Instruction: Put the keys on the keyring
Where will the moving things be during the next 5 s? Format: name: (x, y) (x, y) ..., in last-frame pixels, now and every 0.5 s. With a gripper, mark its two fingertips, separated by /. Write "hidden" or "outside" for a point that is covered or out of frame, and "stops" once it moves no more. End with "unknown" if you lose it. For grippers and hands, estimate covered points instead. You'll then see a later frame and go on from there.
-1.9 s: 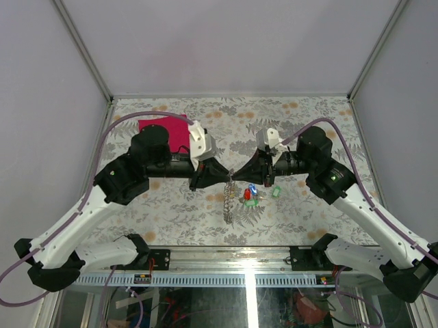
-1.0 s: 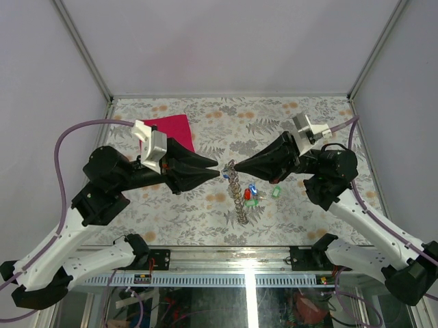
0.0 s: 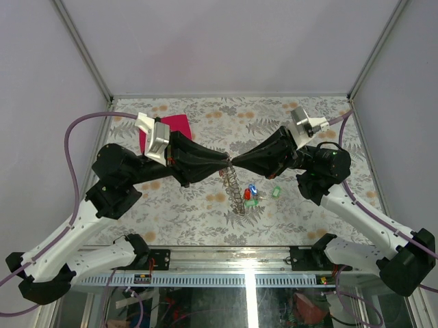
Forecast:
large metal keyring with clips: (233, 184) (236, 186) (235, 187) (231, 187) (226, 188) (225, 198) (227, 202) (231, 199) (233, 203) (226, 192) (229, 186)
robot's left gripper: (228, 157)/(229, 162) (230, 158)/(231, 161) (232, 159)/(232, 159) (230, 164)/(230, 164) (229, 170)/(229, 170) (227, 181)/(227, 181) (227, 182)/(227, 182) (227, 183)/(227, 183) (225, 181)/(225, 184) (211, 170)/(213, 177) (216, 165)/(218, 171)
robot's right gripper: (233, 160)/(233, 160) (233, 160)/(233, 160) (233, 160)/(233, 160) (244, 170)/(243, 157) (241, 177)/(242, 165) (235, 178)/(236, 169) (231, 184)/(230, 177) (229, 184)/(228, 180) (227, 184)/(227, 184) (228, 173)/(228, 173) (235, 163)/(235, 163)

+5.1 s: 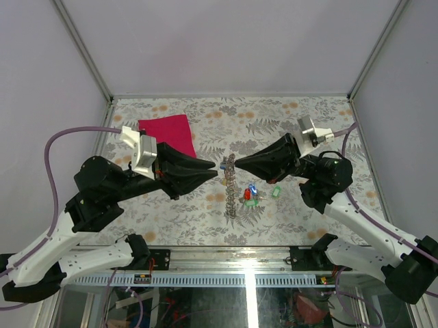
large metal keyring with clips: (231, 186) (244, 185) (238, 181) (239, 181) (239, 183) (240, 186) (238, 190) (232, 195) (233, 196) (234, 195) (237, 196)
robot's left gripper: (218, 166)/(219, 171) (224, 162)/(225, 166) (234, 159)/(235, 163) (235, 158)/(236, 161) (235, 156)/(236, 159) (240, 159)/(240, 160) (238, 165)/(238, 165) (240, 172)/(240, 173) (237, 175)/(237, 176) (220, 167)/(223, 177) (219, 167)/(221, 175)
robot's right gripper: (237, 162)/(237, 162) (241, 159)/(241, 159) (239, 157)/(239, 157) (239, 157)/(239, 157) (239, 159)/(239, 159) (240, 160)/(240, 160) (244, 168)/(244, 158) (239, 176)/(240, 165) (236, 176)/(236, 176) (238, 179)/(238, 179) (243, 179)/(243, 179)

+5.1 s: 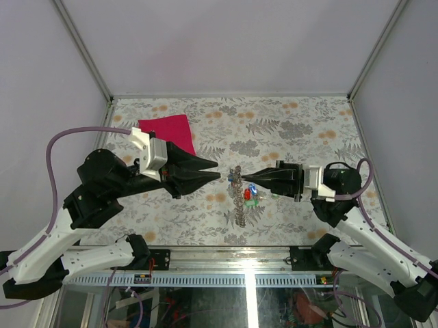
large metal keyring with clips: (238, 196) (235, 185) (245, 187) (245, 187) (244, 185) (243, 188) (243, 190) (242, 193) (243, 194) (246, 198) (252, 203)
robot's left gripper: (220, 166)/(221, 174) (225, 166)/(226, 172) (228, 164)/(229, 169) (239, 162)/(240, 167) (244, 165)/(244, 167) (244, 166)/(244, 167) (244, 171)/(244, 171) (246, 175)/(246, 176) (244, 177)/(244, 177) (232, 170)/(234, 176) (229, 174)/(234, 183)
robot's right gripper: (243, 177)/(243, 177) (240, 162)/(240, 162) (245, 162)/(245, 162) (246, 163)/(246, 163) (246, 163)/(246, 163) (248, 167)/(248, 164) (254, 173)/(255, 163) (247, 175)/(248, 169) (247, 175)/(247, 175) (249, 178)/(249, 178) (257, 188)/(257, 188)

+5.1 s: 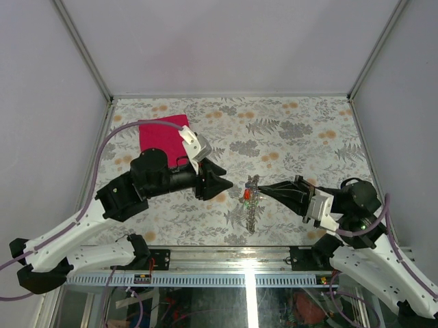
large metal keyring with clips: (253, 204) (264, 201) (275, 199) (281, 200) (276, 197) (274, 197) (273, 198) (271, 200) (262, 200) (256, 198) (257, 205)
key with red tag: (246, 195) (246, 195) (246, 195) hidden hidden hidden (249, 193) (238, 186) (231, 175) (232, 182) (234, 190)
robot's left gripper: (228, 174)/(234, 183) (226, 192)/(235, 197) (233, 195)/(244, 197) (243, 193)/(253, 195) (244, 194)/(249, 195) (245, 195)/(245, 195) (242, 191)/(242, 191) (235, 179)/(235, 179) (230, 169)/(231, 169) (232, 177)/(232, 178) (234, 185)/(234, 186)
robot's right gripper: (257, 188)/(257, 188) (269, 186)/(269, 186) (284, 179)/(284, 179) (286, 181)/(286, 181) (283, 182)/(283, 182) (282, 182)/(282, 182) (280, 182)/(280, 182) (279, 182)/(279, 182) (269, 184)/(269, 184) (261, 181)/(261, 181) (261, 186)/(261, 186)

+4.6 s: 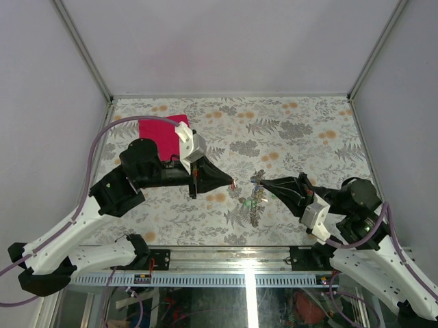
large metal keyring with clips: (257, 198) (257, 208) (257, 213) (252, 210) (244, 202) (236, 191) (235, 192) (234, 190) (234, 187) stops
key with red tag: (233, 184) (235, 192) (235, 191) (231, 184) (227, 178) (224, 171) stops
robot's left gripper: (233, 180)/(233, 181) (234, 186)/(234, 187) (235, 188)/(235, 188) (231, 178)/(231, 178) (226, 174)/(226, 174) (224, 166)/(224, 166) (226, 163)/(226, 163) stops
robot's right gripper: (260, 182)/(260, 182) (263, 190)/(263, 190) (263, 193)/(263, 193) (257, 186)/(257, 186) (245, 174)/(245, 174) (237, 166)/(237, 166) (235, 167)/(235, 167) (235, 164)/(235, 164) (235, 165)/(235, 165) (235, 162)/(235, 162) (235, 161)/(235, 161)

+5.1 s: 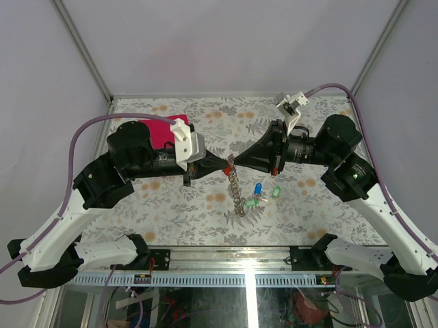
key with red tag: (227, 169) (227, 169) (227, 166) (227, 161) (227, 159) (228, 160) (229, 162) (230, 168) (232, 172) (231, 174) (231, 176)
robot's left gripper: (229, 165)/(229, 165) (230, 166)/(230, 166) (228, 163)/(228, 163) (221, 155)/(223, 163) (225, 147)/(229, 159) (233, 148)/(235, 154) (235, 152)/(235, 153) (236, 158)/(236, 158) (237, 166)/(237, 166) (237, 167)/(237, 167) (236, 171)/(236, 171)
robot's right gripper: (235, 160)/(235, 160) (233, 159)/(233, 159) (233, 154)/(233, 154) (236, 152)/(236, 152) (236, 153)/(236, 153) (236, 153)/(236, 153) (236, 153)/(236, 153) (238, 160)/(238, 158) (243, 167)/(243, 161) (241, 171)/(241, 162) (239, 172)/(239, 166)

